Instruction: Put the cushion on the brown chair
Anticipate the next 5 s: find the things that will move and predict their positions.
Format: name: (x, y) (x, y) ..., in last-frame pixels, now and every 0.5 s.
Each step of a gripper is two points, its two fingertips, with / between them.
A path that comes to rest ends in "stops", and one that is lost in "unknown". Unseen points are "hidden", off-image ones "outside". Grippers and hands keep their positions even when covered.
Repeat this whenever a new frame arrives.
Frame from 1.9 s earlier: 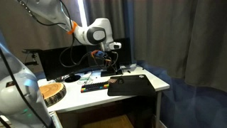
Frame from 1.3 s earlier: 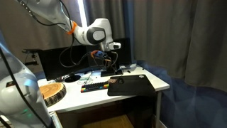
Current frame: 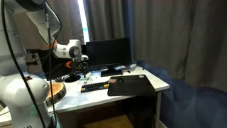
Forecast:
log-slice patterned round cushion: (49, 95) (49, 95) (49, 95) (49, 95) (49, 95) (49, 95) (50, 92) (52, 90) (53, 89) (62, 82) (70, 76)
gripper: (85, 77)/(77, 76) (75, 83)/(66, 81) (71, 86)/(61, 85) (70, 87)/(61, 85) (69, 90)/(60, 88) (65, 90)/(61, 89) (65, 87)/(64, 87) (67, 81)/(66, 81) (67, 81)/(66, 81) (73, 73)/(72, 73) (76, 69)/(75, 69)

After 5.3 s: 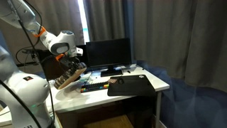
log-slice patterned round cushion: (70, 76) (73, 75) (82, 62) (94, 55) (105, 55) (113, 63) (128, 80) (144, 96) (150, 113) (149, 126) (152, 127)
gripper: (75, 70)/(74, 69) (77, 69)/(76, 68) (85, 58)/(84, 58) (93, 52)/(93, 51) (103, 55)/(103, 54) (104, 56)/(104, 55) (120, 64)/(120, 63) (130, 84)/(131, 83) (133, 116)/(134, 115) (132, 127)/(133, 126) outside

